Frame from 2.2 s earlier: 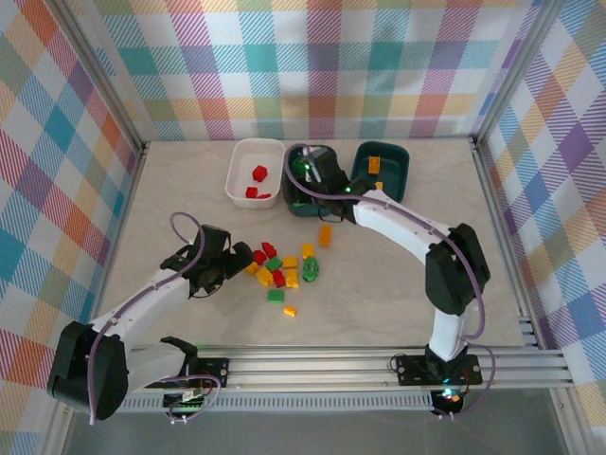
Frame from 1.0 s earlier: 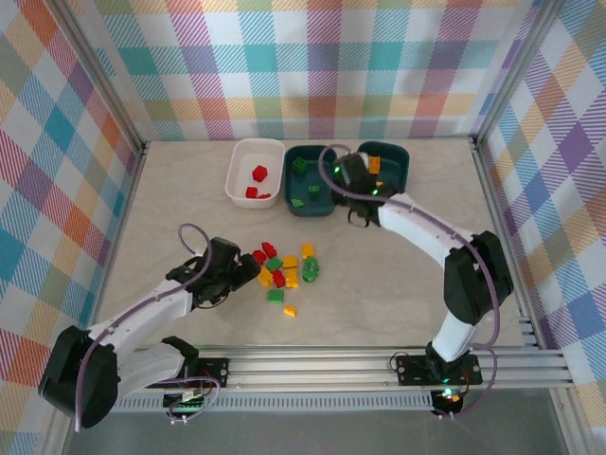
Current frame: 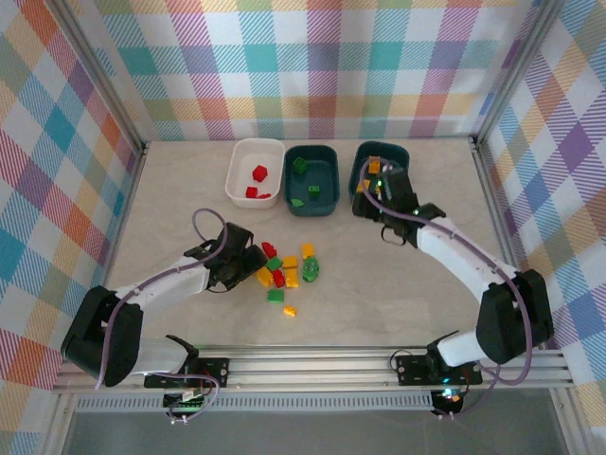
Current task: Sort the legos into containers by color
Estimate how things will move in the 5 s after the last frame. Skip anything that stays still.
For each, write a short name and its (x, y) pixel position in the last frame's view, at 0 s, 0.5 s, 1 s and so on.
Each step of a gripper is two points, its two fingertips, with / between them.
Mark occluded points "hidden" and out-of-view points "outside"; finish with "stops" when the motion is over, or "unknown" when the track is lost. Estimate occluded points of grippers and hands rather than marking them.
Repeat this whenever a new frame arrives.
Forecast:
robot's left gripper: (239, 275)/(260, 261) (242, 273)/(256, 264) (244, 270)/(253, 264) (245, 256)/(254, 249) (323, 191)/(332, 188) (366, 178)/(377, 176) (366, 183)/(388, 182) (303, 226)/(328, 226) (296, 244)/(315, 247) (303, 250)/(313, 252) (357, 193)/(366, 193)
robot's right gripper: (361, 201)/(385, 205) (369, 232)/(390, 236) (368, 229)/(389, 234) (367, 229)/(388, 234) (381, 239)/(399, 250) (385, 234)/(403, 248) (386, 232)/(404, 246) (387, 231)/(407, 246) (386, 231)/(406, 247) (385, 232)/(405, 247) (390, 231)/(410, 247)

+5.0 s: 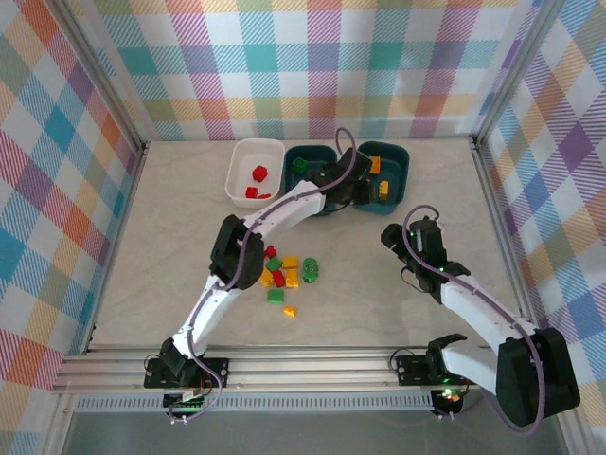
rounded green piece: (311, 269) (311, 269) (311, 269) (311, 269) (311, 270) (311, 270) (323, 208) (317, 186) (319, 200) stops
robot's left gripper: (357, 193)/(366, 193) (360, 187)/(378, 187) (335, 200)/(360, 199) (222, 258)/(251, 245) (204, 279)/(233, 261) (205, 287)/(233, 268) (225, 298)/(249, 279) (222, 296)/(246, 278) (222, 286)/(249, 270) (239, 276)/(267, 264) (245, 271)/(273, 260)
robot's right gripper: (390, 232)/(410, 247) (390, 230)/(409, 246) (382, 235)/(401, 249) (305, 251)/(329, 252) (300, 266)/(318, 265) (304, 264)/(316, 264) (318, 201)/(331, 202) (309, 174)/(327, 174) (367, 168)/(390, 171) (390, 191)/(401, 193) (391, 189)/(396, 190)

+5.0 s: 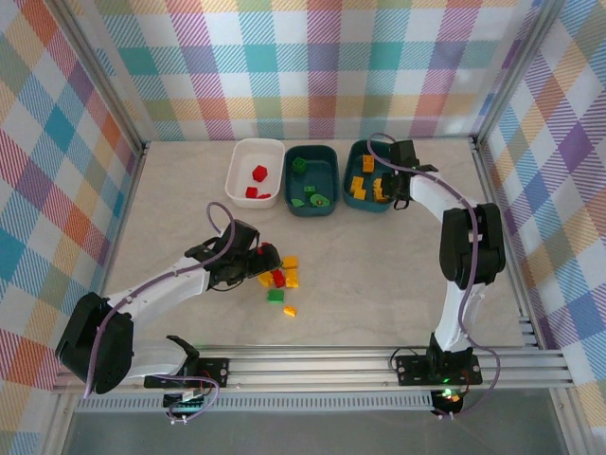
long yellow brick: (357, 184) (355, 185) (357, 187) (355, 189) (352, 192) (349, 193) stops
small yellow brick: (360, 193) (355, 195) (359, 197) (358, 199) (357, 202) (354, 203) stops
square red brick: (259, 253) hidden (263, 246) (263, 246) hidden hidden hidden hidden (270, 242) hidden hidden
dark teal bin: (373, 175) (371, 178) (374, 178) (371, 179) (367, 181) (364, 182) stops
robot's left gripper: (245, 271)/(273, 260) (247, 260)/(276, 250) (247, 261)/(276, 251) (246, 261)/(275, 252) (245, 262)/(274, 252) (244, 263)/(273, 253) (254, 262)/(276, 251) (268, 232)/(292, 220) (270, 240)/(296, 235) (274, 242)/(293, 242) (280, 245)/(300, 244)
robot's right gripper: (391, 189)/(396, 190) (384, 197)/(387, 197) (388, 185)/(408, 189) (394, 196)/(398, 197) (390, 196)/(393, 196) (377, 193)/(396, 196) (373, 205)/(393, 209) (365, 223)/(385, 226) stops

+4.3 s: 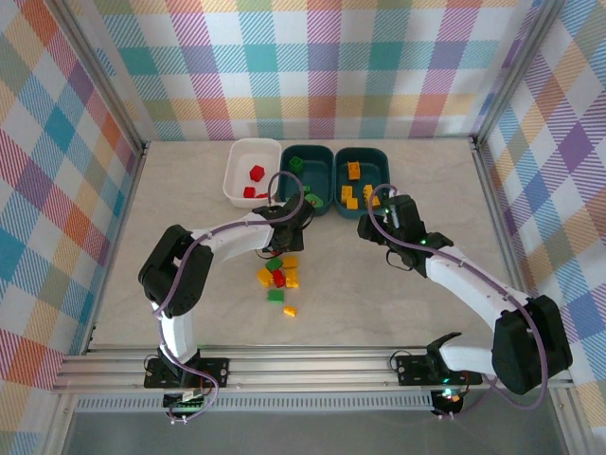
stepped red brick: (276, 249) (278, 250) (280, 251) (282, 251) (288, 234) (261, 182) (270, 181) stops
robot's left gripper: (274, 243)/(293, 242) (275, 243)/(293, 243) (279, 242)/(301, 242) (277, 244)/(290, 247) (284, 234)/(290, 235) (246, 159)/(252, 157) (241, 171)/(265, 163) (259, 252)/(284, 249) (259, 255)/(278, 253) (264, 250)/(274, 249) (262, 230)/(272, 228)

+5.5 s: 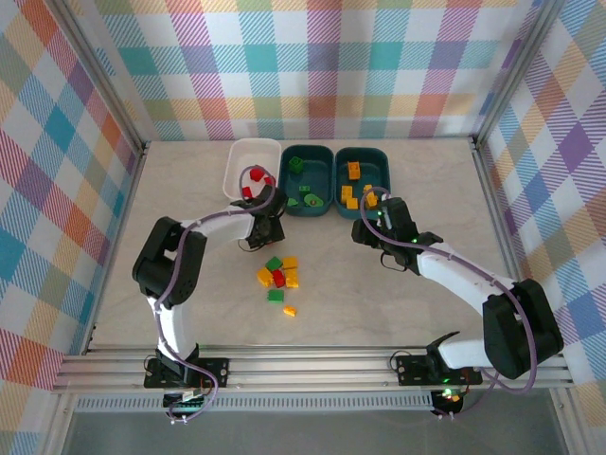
long red brick: (278, 279) (278, 279) (278, 279) (278, 279) hidden hidden hidden hidden hidden (262, 189) (262, 189)
rectangular yellow brick: (292, 279) (292, 279) (292, 279) (292, 279) hidden (292, 279) (292, 279) (292, 279) (292, 279) (292, 279) (311, 256)
robot's left gripper: (260, 239)/(275, 235) (264, 213)/(272, 211) (244, 172)/(251, 168) (236, 173)/(260, 161) (204, 262)/(228, 242) (198, 285)/(222, 264) (206, 298)/(229, 278) (210, 299)/(234, 280) (211, 297)/(236, 278) (217, 290)/(240, 270) (218, 289)/(240, 269)
robot's right gripper: (358, 228)/(377, 232) (354, 231)/(374, 234) (330, 237)/(350, 236) (284, 262)/(304, 254) (271, 284)/(287, 274) (275, 275)/(281, 271) (272, 212)/(278, 209) (263, 173)/(269, 172) (271, 190)/(287, 184) (284, 271)/(304, 260) (289, 279)/(299, 274)

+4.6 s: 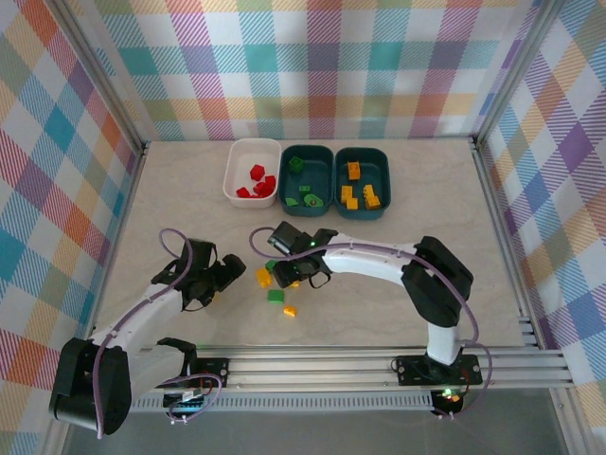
rectangular yellow brick: (292, 279) (315, 250) (339, 221) (363, 192) (365, 194) (365, 193) (365, 193) (365, 193) (365, 195) hidden (366, 192)
curved yellow brick: (263, 278) (263, 278) (263, 278) (263, 278) (263, 278) hidden hidden hidden (371, 197) (360, 186) (355, 177)
robot's left gripper: (217, 289)/(240, 269) (218, 289)/(240, 269) (221, 290)/(244, 271) (226, 288)/(250, 270) (226, 285)/(250, 267) (216, 285)/(240, 266) (194, 287)/(215, 262) (198, 289)/(219, 265) (232, 273)/(256, 263) (253, 269)/(273, 268) (263, 262)/(281, 263)
robot's right gripper: (284, 275)/(304, 265) (290, 278)/(297, 274) (315, 233)/(323, 231) (354, 183)/(372, 183) (294, 232)/(315, 225) (269, 276)/(288, 264) (254, 283)/(269, 273) (264, 274)/(272, 269) (360, 181)/(369, 182) (358, 177)/(374, 179) (326, 220)/(344, 219)

